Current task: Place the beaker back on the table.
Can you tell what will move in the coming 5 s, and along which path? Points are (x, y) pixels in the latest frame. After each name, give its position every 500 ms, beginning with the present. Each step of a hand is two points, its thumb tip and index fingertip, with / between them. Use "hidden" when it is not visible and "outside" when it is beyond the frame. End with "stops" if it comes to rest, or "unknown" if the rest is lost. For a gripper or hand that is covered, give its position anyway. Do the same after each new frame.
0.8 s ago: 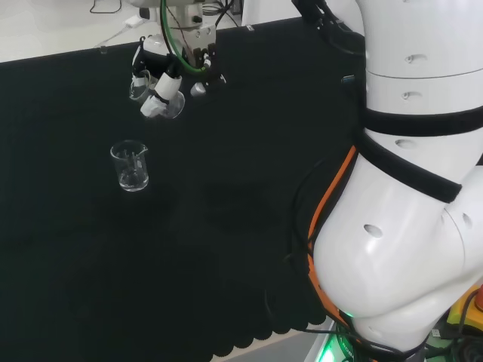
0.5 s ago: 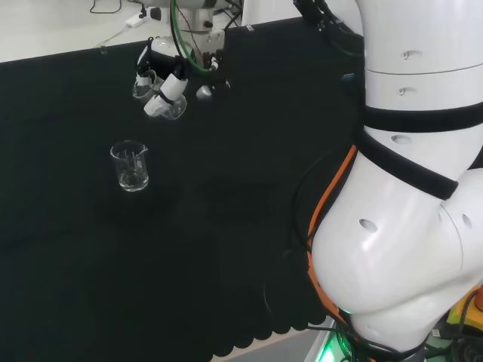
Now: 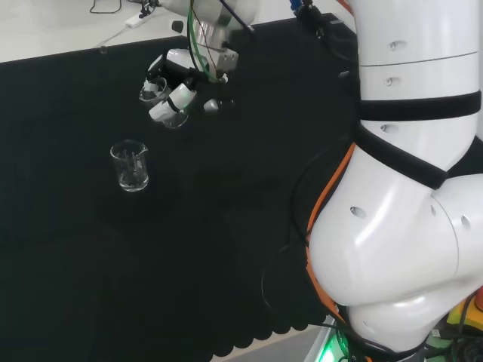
clear glass beaker: (164, 103) (166, 109) (167, 119) (164, 126) (161, 127) (159, 129) (157, 132) (157, 135) (156, 138) (157, 134) (157, 132)
white and black robot hand: (153, 115)/(149, 88) (156, 120)/(152, 93) (159, 128)/(154, 103) (155, 134)/(152, 109) (151, 135)/(149, 111) (149, 137)/(147, 113) (148, 140)/(146, 115) (148, 143)/(147, 118) (148, 148)/(146, 122) (150, 143)/(143, 114) (151, 136)/(141, 99)

